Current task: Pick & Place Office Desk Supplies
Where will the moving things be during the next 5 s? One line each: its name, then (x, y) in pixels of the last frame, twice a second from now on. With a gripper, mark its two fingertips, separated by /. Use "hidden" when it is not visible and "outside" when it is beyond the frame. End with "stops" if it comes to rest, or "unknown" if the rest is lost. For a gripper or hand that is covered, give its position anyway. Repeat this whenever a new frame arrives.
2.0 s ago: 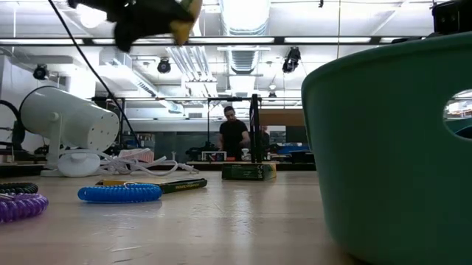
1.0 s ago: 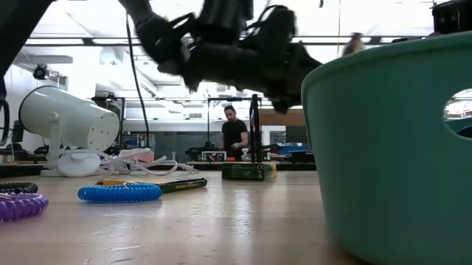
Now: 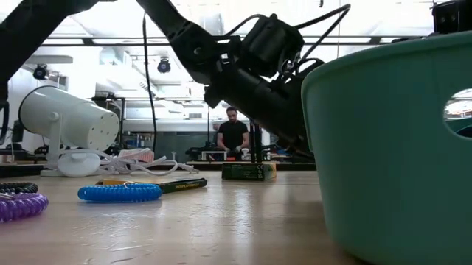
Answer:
robot's left gripper: (354, 166)/(359, 164) (349, 171)/(355, 170) (347, 171)/(356, 169) (344, 80)/(349, 70) (245, 41)/(235, 27) (165, 49)/(148, 36) (141, 35)/(122, 20) (141, 45)/(123, 31) (141, 51)/(122, 38) (140, 63)/(121, 52) (139, 74)/(119, 64)

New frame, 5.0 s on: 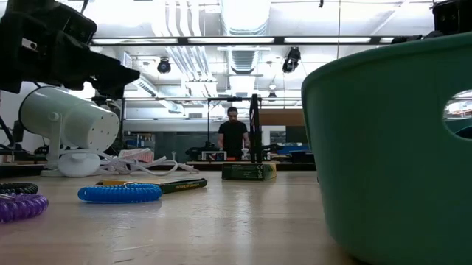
robot's left gripper: (139, 74)/(119, 64) (125, 119)/(103, 114) (104, 154)/(79, 153) stops
robot's right gripper: (376, 68)/(376, 68) (382, 36)/(382, 36) (368, 54)/(368, 54) (354, 93)/(354, 93) (351, 127)/(351, 127) (352, 153)/(352, 153) (337, 141)/(337, 143) (350, 137)/(346, 143) (353, 144)/(350, 153) (360, 170)/(349, 174) (368, 204)/(355, 202)

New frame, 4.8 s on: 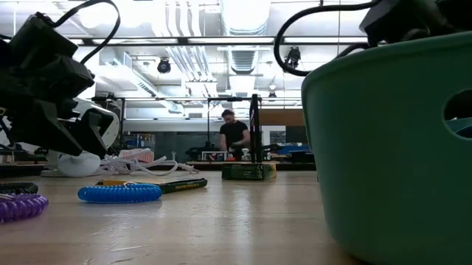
yellow packet: hidden hidden hidden hidden hidden (408, 43) (468, 34) hidden hidden hidden hidden
robot's right gripper: (370, 202)/(357, 200) (368, 201)/(357, 200) (365, 202)/(359, 201) (364, 198)/(358, 198) (354, 112)/(355, 121) (407, 61)/(408, 76) outside outside outside outside outside

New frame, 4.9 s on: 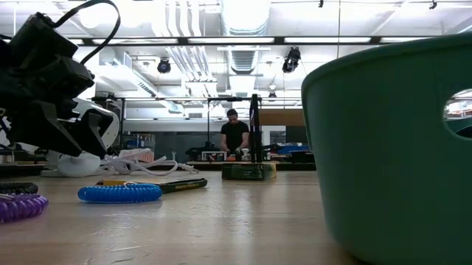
robot's left gripper: (104, 154)/(78, 154) (104, 154)/(78, 154) (104, 154)/(78, 154) (104, 154)/(78, 154) (104, 154)/(79, 154) (104, 155)/(78, 154) (103, 156)/(78, 155) (103, 156)/(78, 155) (104, 156)/(80, 155) (108, 149)/(99, 132) (110, 149)/(103, 131)
robot's right gripper: outside outside (373, 35)/(374, 39) (293, 53)/(292, 65) (232, 93)/(239, 96) (169, 121)/(182, 121) (170, 152)/(182, 150) (170, 154)/(183, 153) (171, 155)/(182, 153) (172, 159)/(182, 158) (177, 185)/(185, 182)

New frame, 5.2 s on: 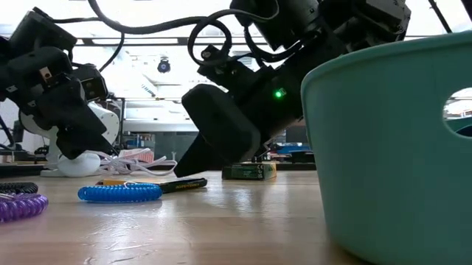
robot's left gripper: (110, 149)/(103, 132) (110, 149)/(103, 132) (106, 154)/(103, 135) (95, 174)/(100, 154) (111, 186)/(118, 167) (114, 187)/(121, 169) (112, 188)/(118, 170) (112, 188)/(119, 169) (111, 186)/(117, 166) (106, 185)/(112, 163) (109, 181)/(115, 158)
robot's right gripper: (177, 185)/(185, 182) (182, 191)/(189, 187) (184, 193)/(191, 190) (185, 193)/(191, 190) (185, 193)/(191, 191) (186, 195)/(191, 192) (187, 197)/(191, 195) stops

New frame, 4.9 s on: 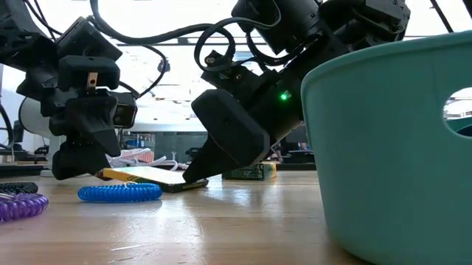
flat yellow and green pencil box: (155, 178) (155, 176) (155, 175) (154, 176) (154, 173) (154, 170) (153, 166) (153, 166) (154, 167) (156, 167) (159, 166)
robot's left gripper: (109, 180)/(115, 157) (116, 193)/(123, 172) (121, 190)/(126, 170) (123, 188)/(127, 175) (122, 186)/(126, 174) (125, 176)/(127, 162) (129, 170)/(130, 154) stops
robot's right gripper: (188, 200)/(192, 198) (188, 201)/(192, 199) (188, 201)/(192, 199) (188, 200)/(192, 198) (187, 200)/(191, 198) (187, 200)/(191, 198) (187, 200)/(191, 198) (187, 200)/(191, 198) (186, 198)/(190, 196) (181, 164)/(185, 163) (229, 130)/(232, 130)

